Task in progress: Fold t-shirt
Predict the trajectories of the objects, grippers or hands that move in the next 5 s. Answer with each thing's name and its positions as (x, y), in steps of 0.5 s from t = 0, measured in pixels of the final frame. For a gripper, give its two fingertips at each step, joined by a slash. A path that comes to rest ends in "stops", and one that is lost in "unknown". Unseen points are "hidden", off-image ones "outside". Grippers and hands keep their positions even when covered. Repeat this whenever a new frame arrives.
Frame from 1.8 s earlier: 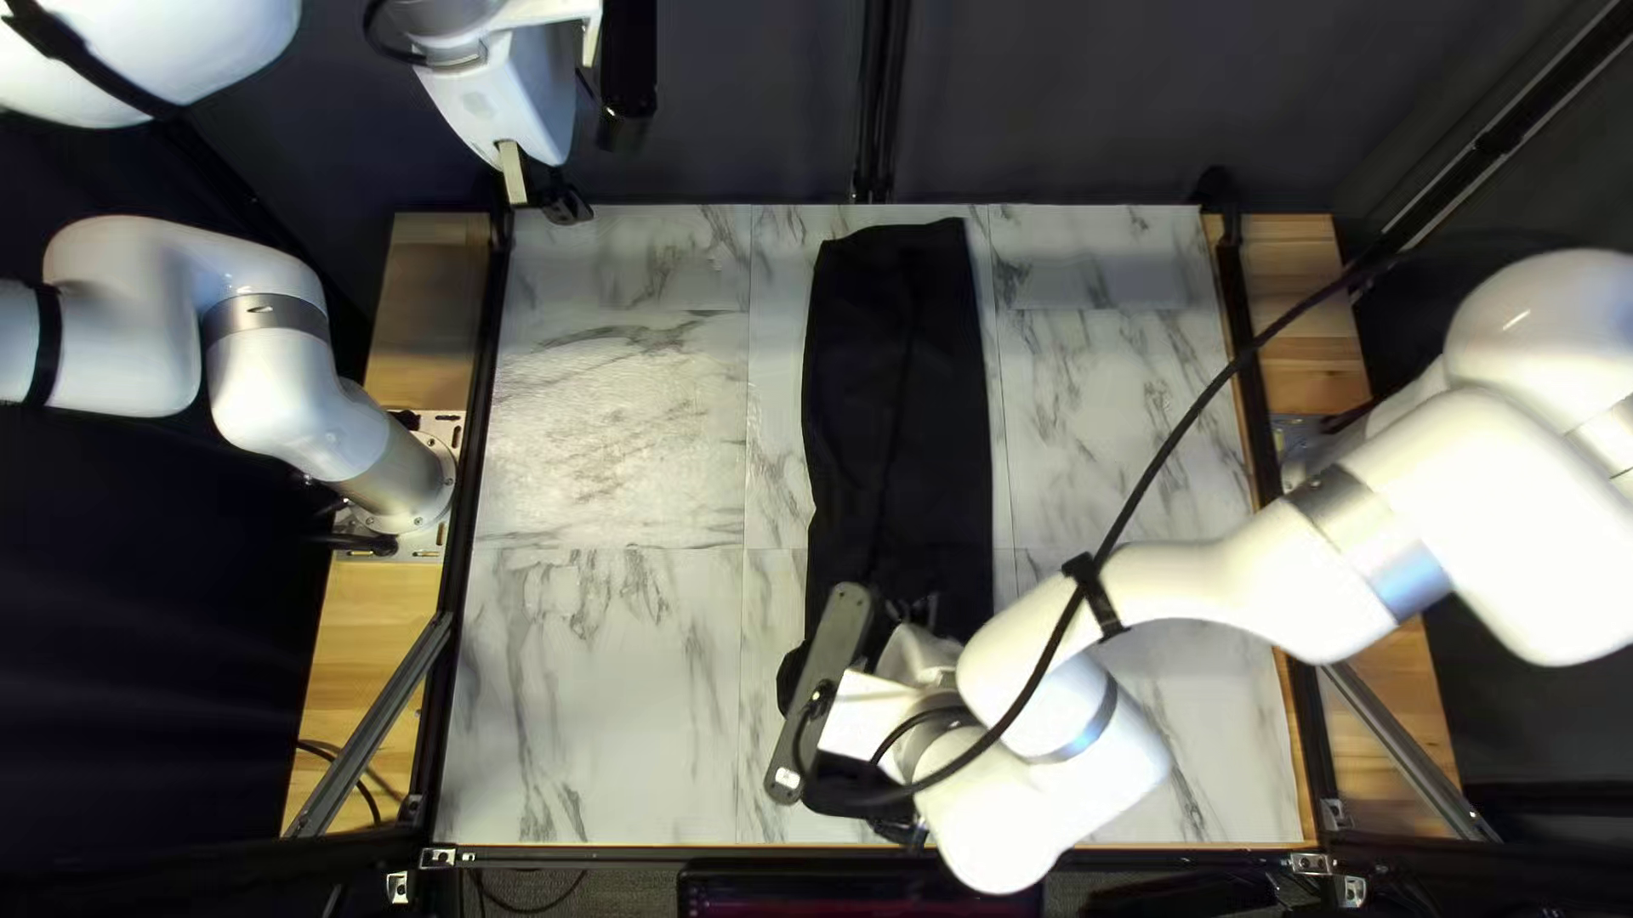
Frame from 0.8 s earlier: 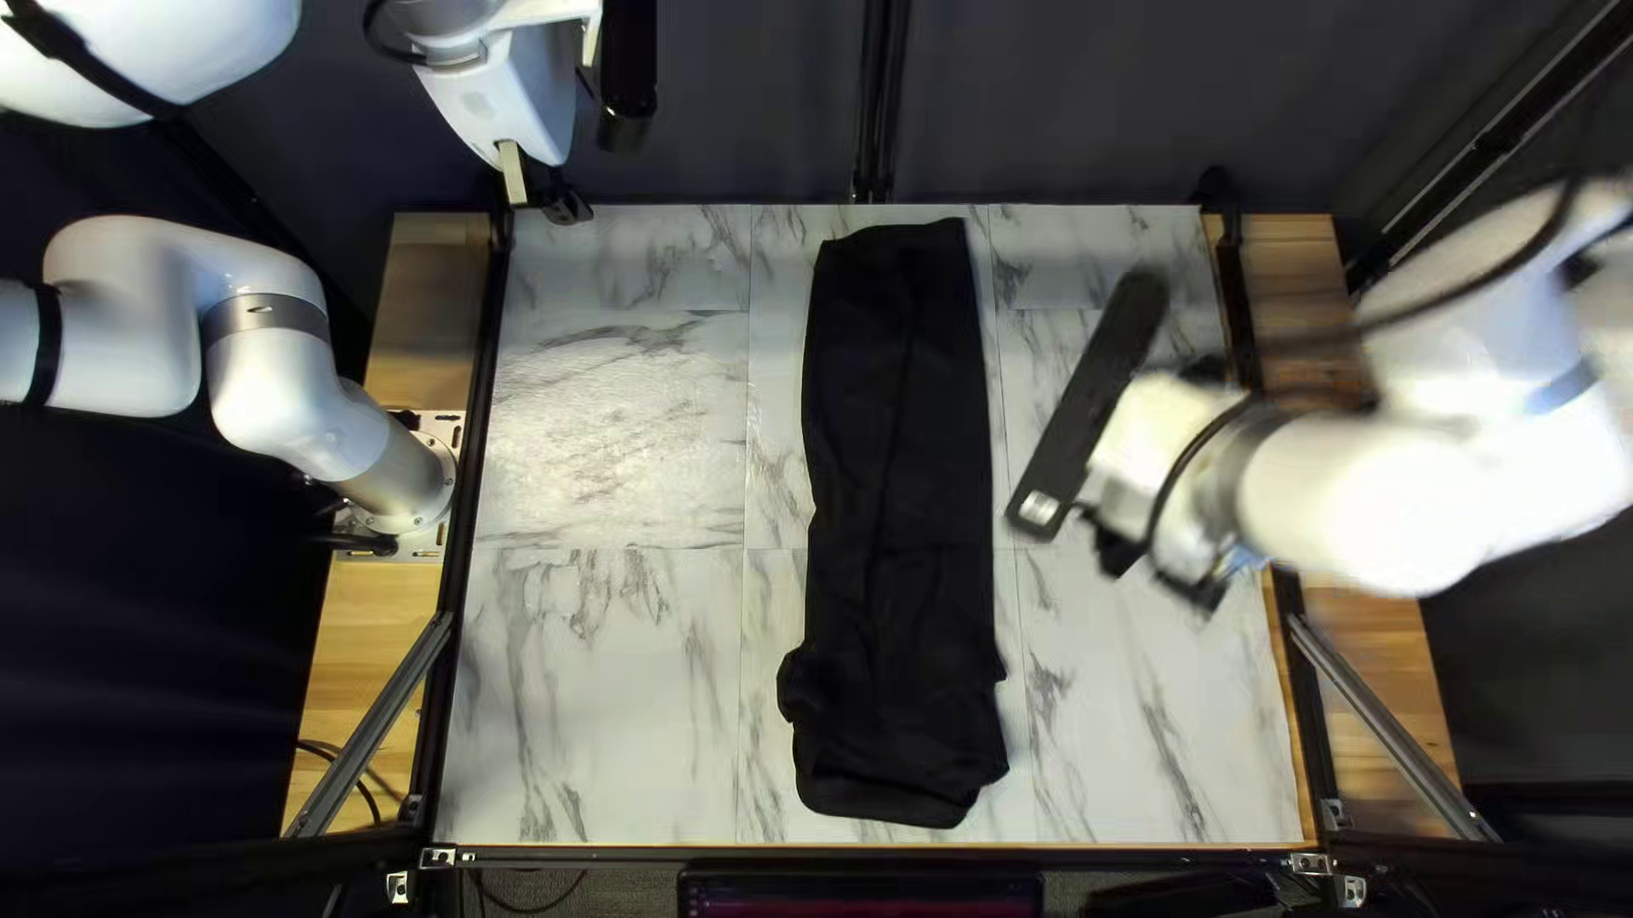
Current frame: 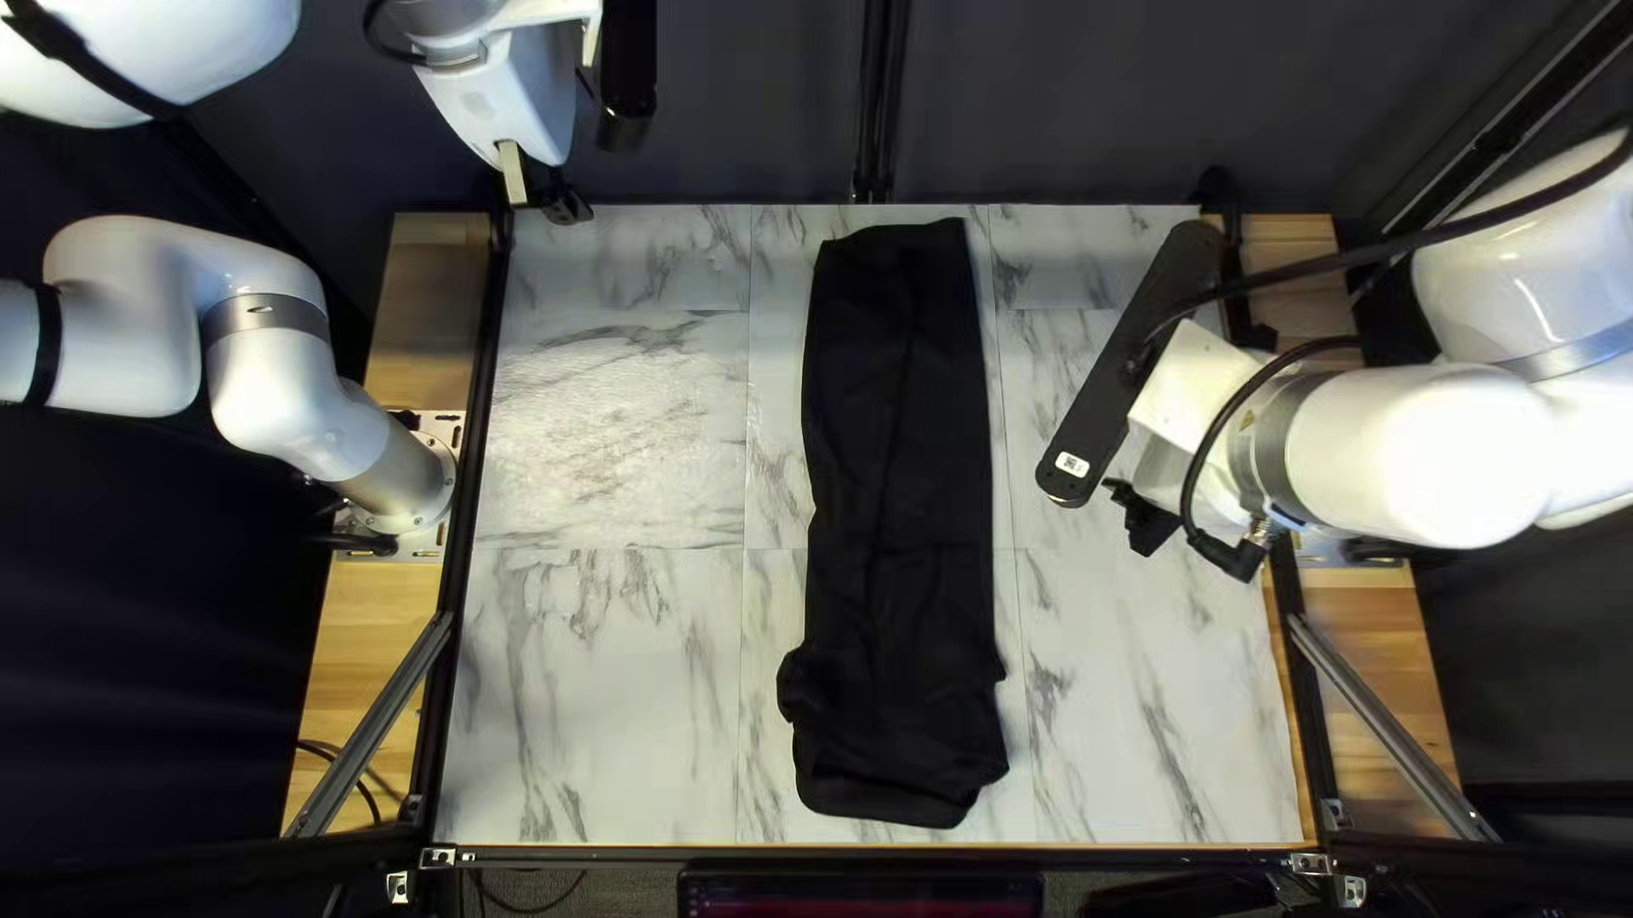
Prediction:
left gripper: (518, 204)/(572, 217) (518, 204)/(572, 217) (518, 204)/(572, 217) (543, 232)/(595, 242) (601, 296)/(647, 299) (675, 413)/(710, 401) (772, 600)/(788, 559) (833, 707)/(838, 652) (840, 706)/(844, 665) (831, 688)/(834, 671) (810, 676)/(813, 666)
right gripper: (1118, 490)/(1143, 548) (1146, 471)/(1178, 526) (1221, 403)/(1275, 447) (1273, 338)/(1336, 369) (1273, 329)/(1317, 345) (1273, 324)/(1306, 331) stops

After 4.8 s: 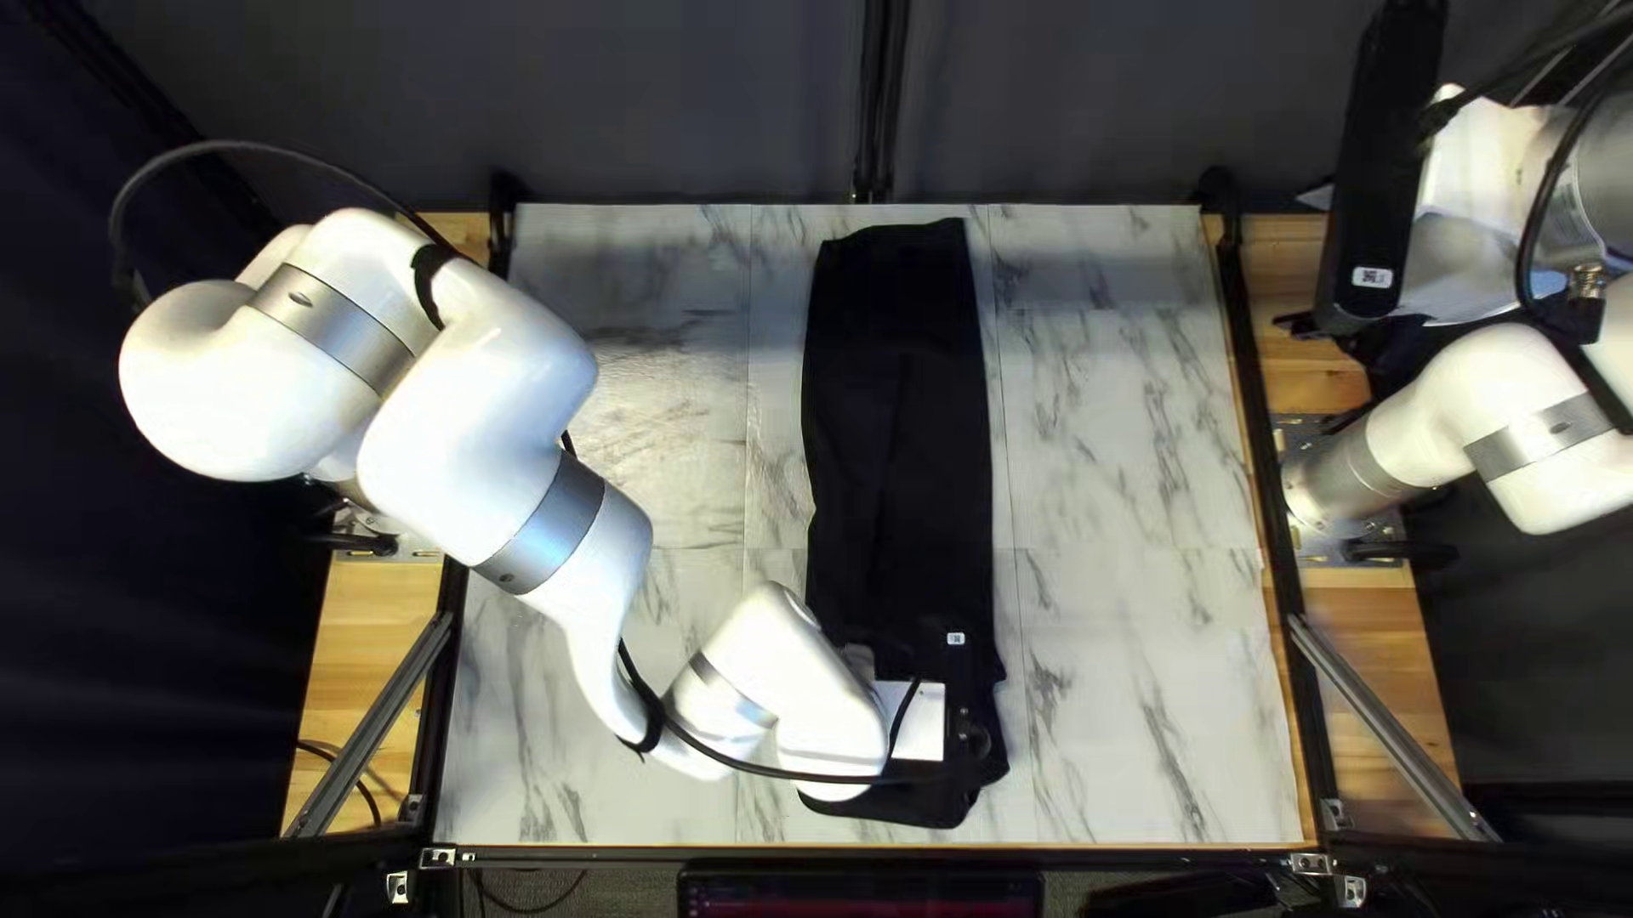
left gripper: (822, 673)/(824, 663) (793, 680)/(796, 670) (783, 688)/(786, 671) (749, 679)/(752, 629) (735, 719)/(737, 668) (743, 716)/(755, 673) (750, 707)/(762, 680) (754, 692)/(760, 681) (758, 681)/(763, 671) (754, 664)/(759, 654) (723, 633)/(728, 623)

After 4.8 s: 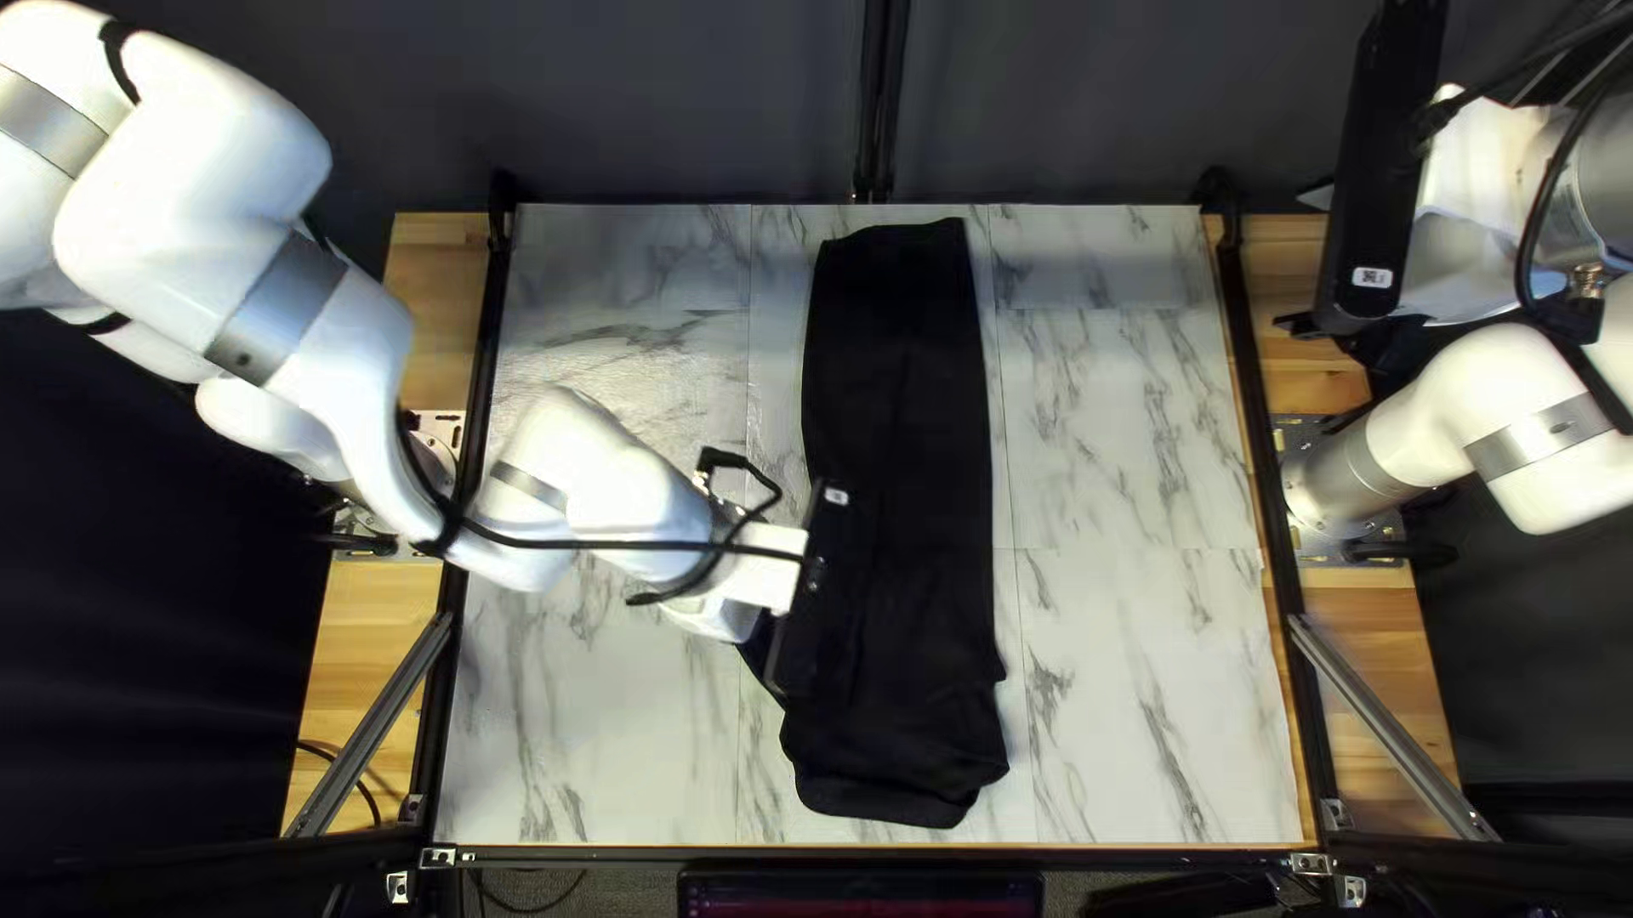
left gripper: (745, 648)/(750, 637) (693, 613)/(698, 602) (725, 629)/(730, 618) (769, 632)/(774, 622) (830, 620)/(836, 610) (892, 609)/(897, 598) (856, 596)/(861, 586) (811, 598)/(816, 588) (821, 619)/(826, 608) (825, 637)/(830, 627) (807, 652)/(814, 636)

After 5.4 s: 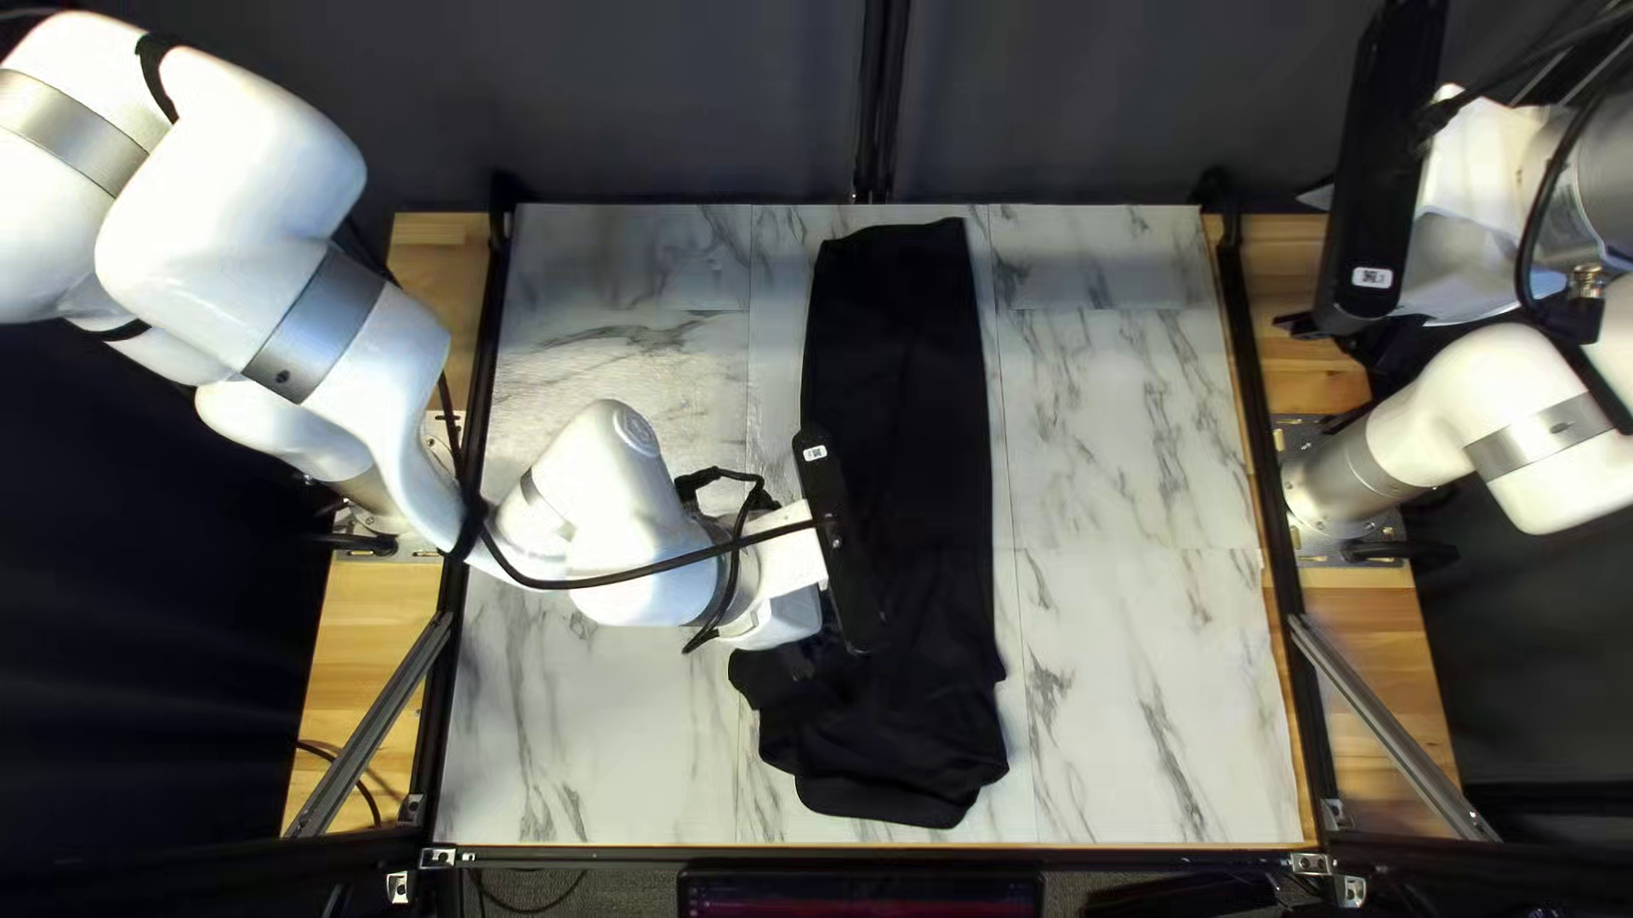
left gripper: (799, 678)/(811, 627) (840, 711)/(853, 658) (845, 710)/(859, 658) (850, 705)/(864, 661) (854, 686)/(861, 672) (868, 669)/(875, 659) (908, 627)/(916, 619) (935, 590)/(950, 575) (910, 589)/(935, 559) (852, 601)/(874, 566) (793, 613)/(813, 573)

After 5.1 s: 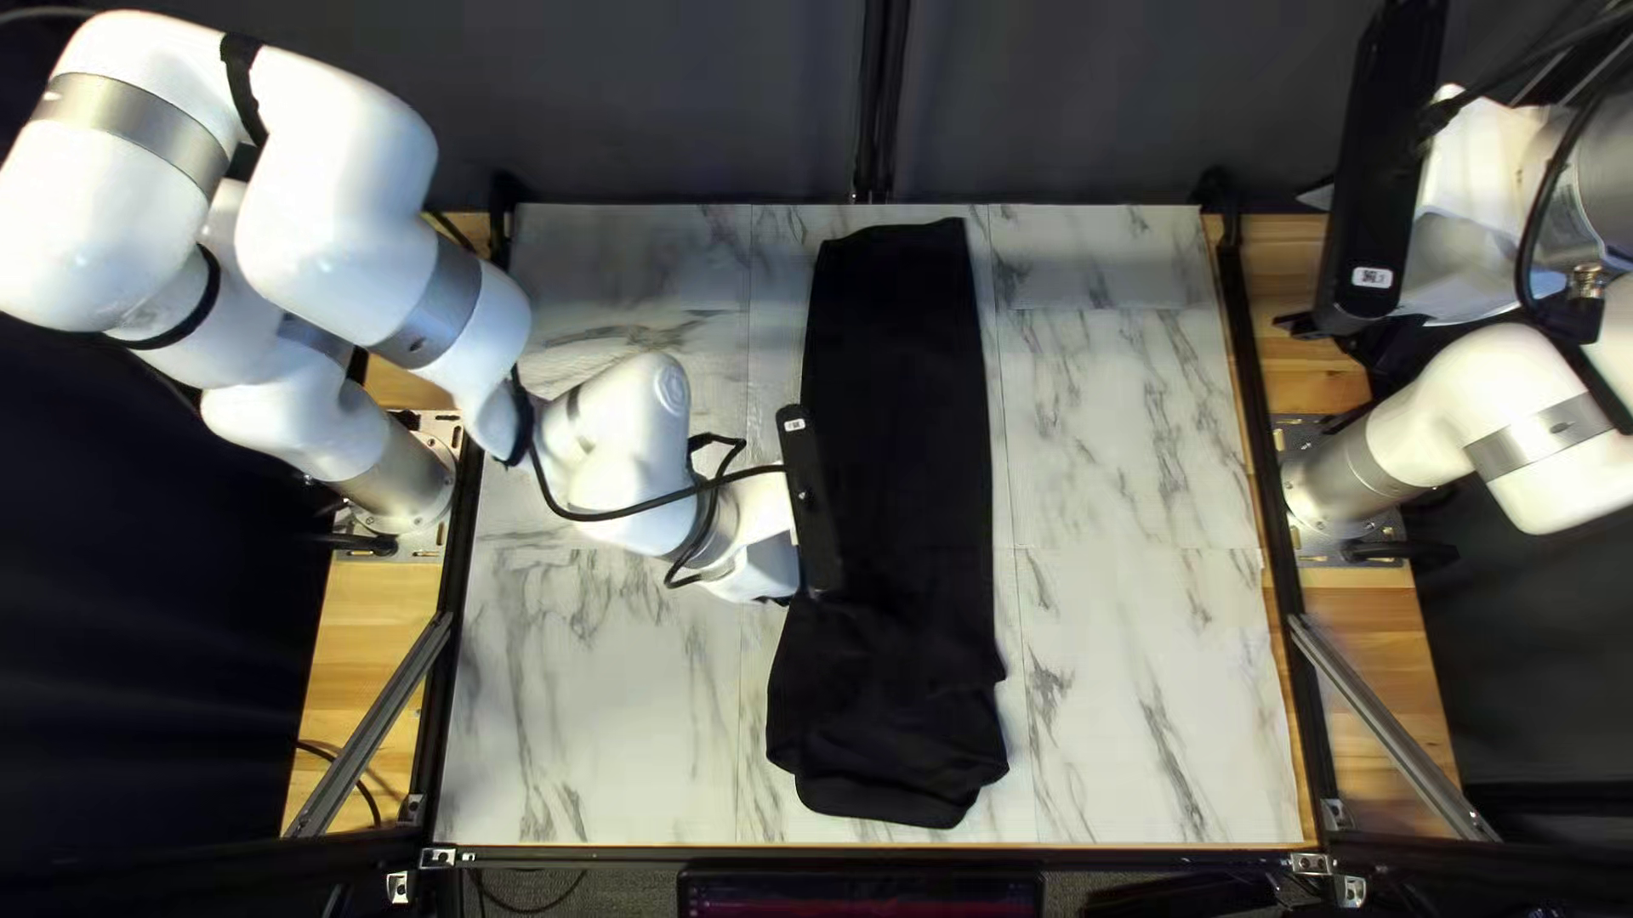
left gripper: (783, 615)/(804, 574) (803, 637)/(821, 587) (838, 669)/(857, 618) (861, 670)/(887, 625) (867, 659)/(899, 619) (877, 658)/(902, 628) (892, 660)/(906, 641) (919, 652)/(927, 642) (949, 637)/(957, 627) (952, 639)/(966, 614) (909, 660)/(931, 615)

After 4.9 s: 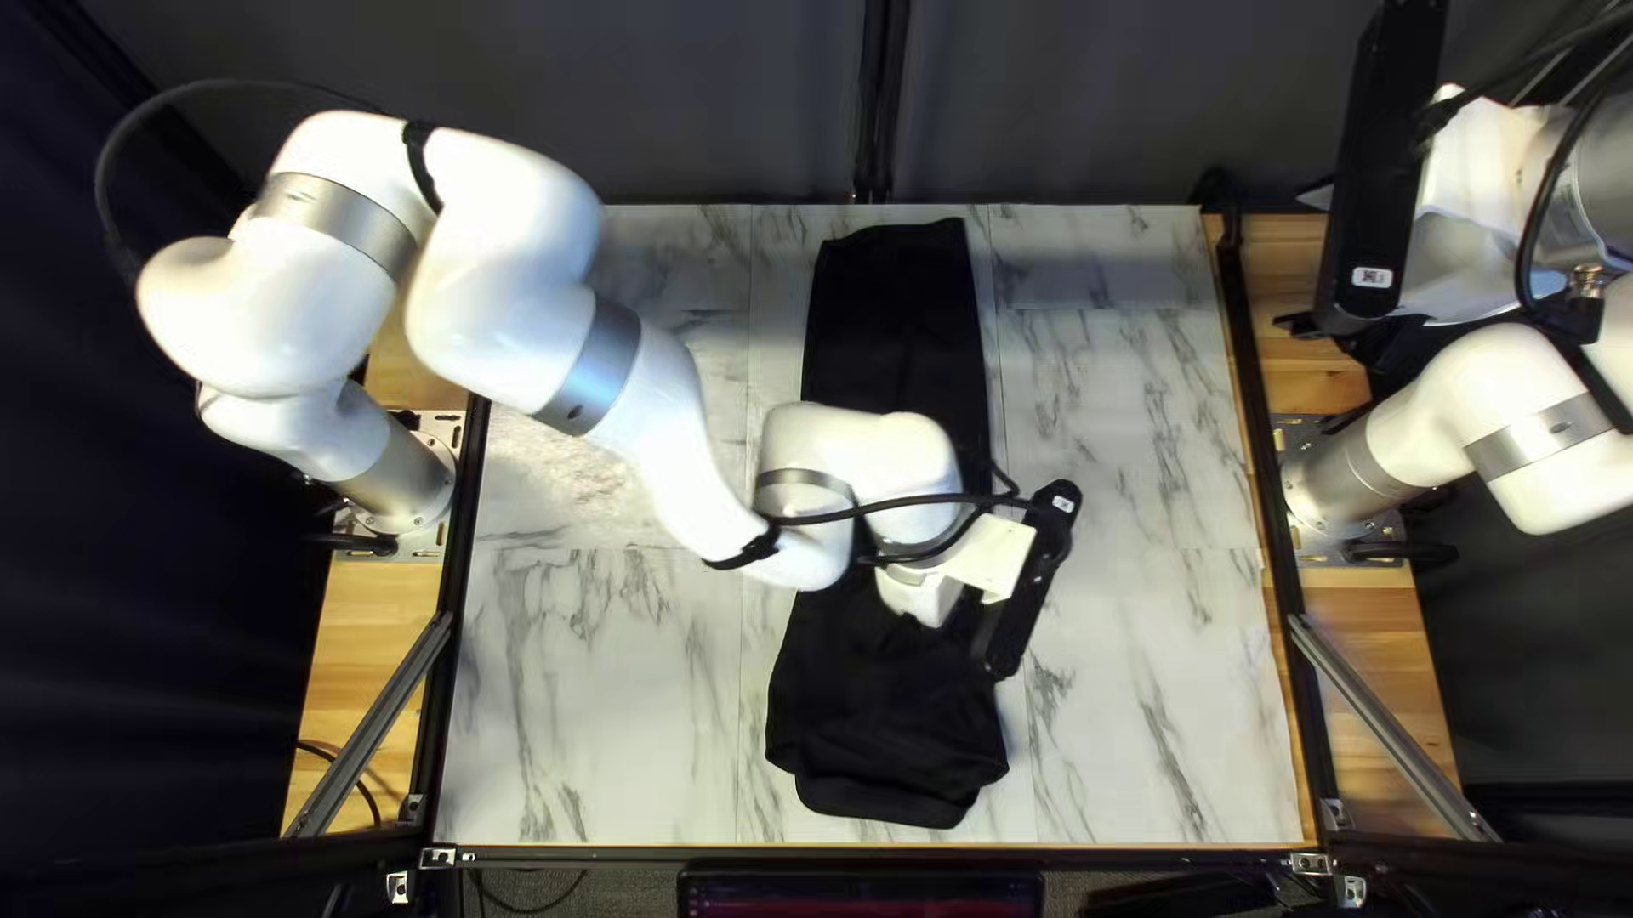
left gripper: (919, 655)/(939, 609) (863, 683)/(891, 640) (884, 676)/(914, 635) (904, 669)/(937, 631) (877, 678)/(899, 634) (843, 681)/(852, 630) (844, 643)/(835, 593) (883, 615)/(868, 566) (868, 564)/(850, 525) (860, 548)/(848, 522) (857, 543)/(852, 530)

